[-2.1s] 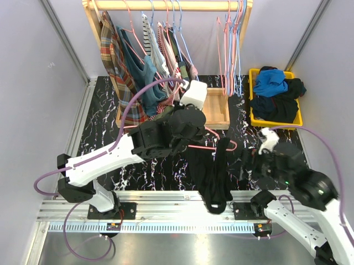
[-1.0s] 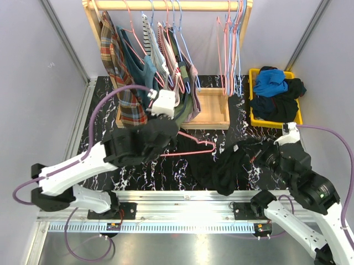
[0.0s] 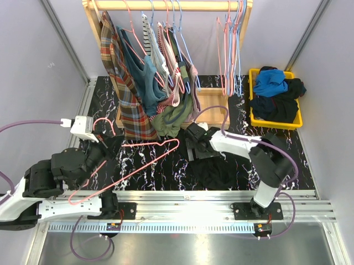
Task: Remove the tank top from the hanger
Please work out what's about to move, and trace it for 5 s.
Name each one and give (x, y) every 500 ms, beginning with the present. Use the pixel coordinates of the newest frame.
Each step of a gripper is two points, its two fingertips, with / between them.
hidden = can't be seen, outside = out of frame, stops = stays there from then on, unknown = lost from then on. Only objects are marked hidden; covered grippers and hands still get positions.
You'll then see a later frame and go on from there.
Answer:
black tank top: (210, 164) (217, 160) (254, 128) (285, 60) (280, 72) (275, 84) stops
pink hanger: (116, 162) (116, 162) (122, 162) (128, 162) (127, 164) (127, 165) (137, 169) (152, 172) (153, 170) (155, 168) (163, 162)
robot's left gripper: (123, 136)/(124, 136) (122, 136)/(122, 136) (131, 137)/(131, 137) (138, 137)/(139, 137) (136, 138)/(137, 138) (137, 142)/(137, 142) (147, 154)/(147, 154) (166, 153)/(166, 153) (164, 149)/(165, 150) (164, 147)/(165, 148) (123, 129)/(139, 136)
robot's right gripper: (195, 159)/(212, 156) (215, 161)/(215, 161) (268, 116)/(268, 116) (297, 46)/(297, 46) (268, 87)/(273, 91) (298, 58)/(316, 74) (237, 123)/(247, 121) (206, 182)/(209, 171) (200, 202)/(203, 191) (197, 197)/(197, 197) (201, 193)/(201, 193)

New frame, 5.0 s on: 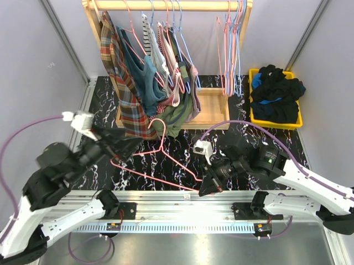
pink hanger: (162, 165) (192, 111) (222, 58) (220, 48) (214, 47) (217, 50) (212, 50) stops
robot's left gripper: (127, 129)/(143, 137) (109, 132)/(123, 136) (112, 135)/(128, 139) (113, 135)/(128, 139) (110, 136)/(125, 141) (110, 136)/(125, 141) (113, 136)/(128, 140) (110, 137)/(124, 142) (108, 139)/(123, 144) (108, 141)/(122, 145) (106, 142)/(119, 146)
robot's right gripper: (200, 193)/(200, 193) (223, 152)/(223, 152) (224, 121)/(224, 121) (217, 89)/(217, 89) (214, 88)/(214, 88) (220, 108)/(236, 107) (193, 87)/(209, 82) (192, 76)/(205, 72) (191, 72)/(202, 68) (192, 66)/(203, 62) (190, 70)/(200, 67)

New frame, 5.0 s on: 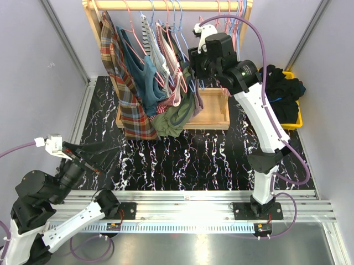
pink tank top: (194, 88) (194, 88) (194, 88) (194, 88) (194, 83) (204, 85) (237, 115) (232, 154) (214, 180) (212, 182) (208, 181)
light blue hanger: (189, 50) (189, 50) (189, 50) (189, 49) (192, 47) (211, 52) (254, 85) (240, 122) (218, 151) (215, 156) (201, 160)
robot's left gripper: (106, 142)/(119, 146) (105, 142)/(119, 147) (104, 143)/(117, 148) (105, 144)/(119, 149) (105, 144)/(119, 149) (108, 143)/(122, 147) (126, 133)/(141, 140) (165, 130)/(179, 143) (209, 123)/(229, 140) (229, 129)/(231, 131) (205, 128)/(207, 129)
robot's right gripper: (190, 70)/(200, 67) (195, 68)/(205, 65) (193, 74)/(201, 72) (196, 82)/(202, 80) (201, 79)/(201, 79) (215, 82)/(215, 82) (262, 139)/(262, 139) (255, 172)/(255, 172) (243, 188)/(243, 188) (242, 192)/(242, 192) (237, 181)/(252, 177)

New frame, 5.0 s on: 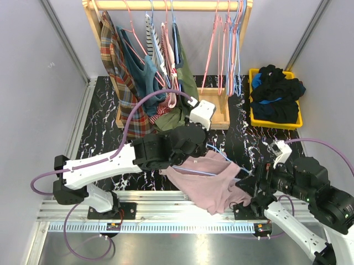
pink tank top: (207, 181) (209, 180) (210, 181) (210, 179) (205, 177) (192, 181) (187, 184) stops
light blue hanger: (202, 160) (195, 154) (193, 157) (186, 157) (176, 157) (169, 153) (174, 150) (177, 147) (175, 154) (164, 172) (163, 173)
robot's left gripper: (207, 129)/(208, 129) (206, 126)/(207, 127) (208, 131)/(210, 132) (197, 132)/(198, 132) (178, 132)/(180, 132) (168, 120)/(169, 120) (165, 116)/(166, 116) (158, 110)/(158, 110) (151, 111)/(151, 111) (175, 146)/(176, 146) (177, 140)/(177, 140)
robot's right gripper: (237, 182)/(251, 178) (229, 169)/(244, 169) (229, 149)/(234, 151) (243, 149)/(243, 149) (225, 150)/(225, 150) (207, 167)/(207, 167) (219, 158)/(227, 153) (220, 154)/(232, 154) (236, 149)/(252, 148) (216, 171)/(224, 161) (207, 193)/(209, 183)

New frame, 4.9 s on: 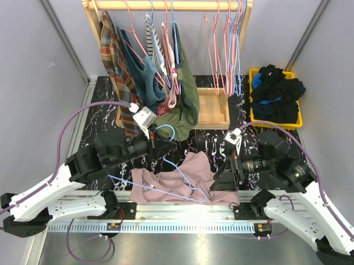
light blue hanger: (163, 176) (165, 165) (163, 161) (178, 141) (192, 111) (195, 82) (198, 53) (196, 44) (196, 46) (198, 49) (199, 50)
robot's left gripper: (176, 143)/(177, 144) (182, 137)/(183, 137) (174, 133)/(177, 136) (115, 121)/(129, 130) (111, 130)/(124, 137) (113, 134)/(125, 140) (111, 138)/(122, 145) (110, 142)/(120, 149) (110, 143)/(120, 149) (110, 143)/(120, 149) (115, 142)/(127, 148)
robot's right gripper: (210, 187)/(213, 178) (192, 206)/(196, 195) (196, 197)/(196, 197) (207, 190)/(207, 190) (237, 147)/(237, 147) (213, 120)/(213, 120) (202, 94)/(202, 94) (204, 87)/(204, 87) (203, 92)/(204, 92) (195, 126)/(214, 122) (187, 178)/(205, 173)

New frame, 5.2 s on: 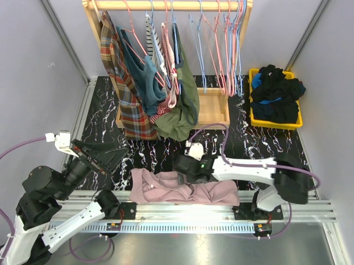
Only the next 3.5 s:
pink tank top: (185, 184) (181, 182) (232, 159) (280, 85) (302, 47) (278, 82) stops
robot's left gripper: (116, 142)/(127, 148) (116, 143)/(128, 148) (121, 143)/(133, 148) (125, 141)/(138, 145) (124, 141)/(137, 145) (124, 142)/(137, 146) (125, 144)/(138, 149) (125, 147)/(135, 153)
robot's right gripper: (184, 179)/(203, 177) (192, 176)/(192, 176) (250, 143)/(250, 143) (307, 46)/(307, 46) (300, 49)/(300, 49) (279, 67)/(286, 79) (286, 56)/(299, 70) (248, 121)/(259, 125)

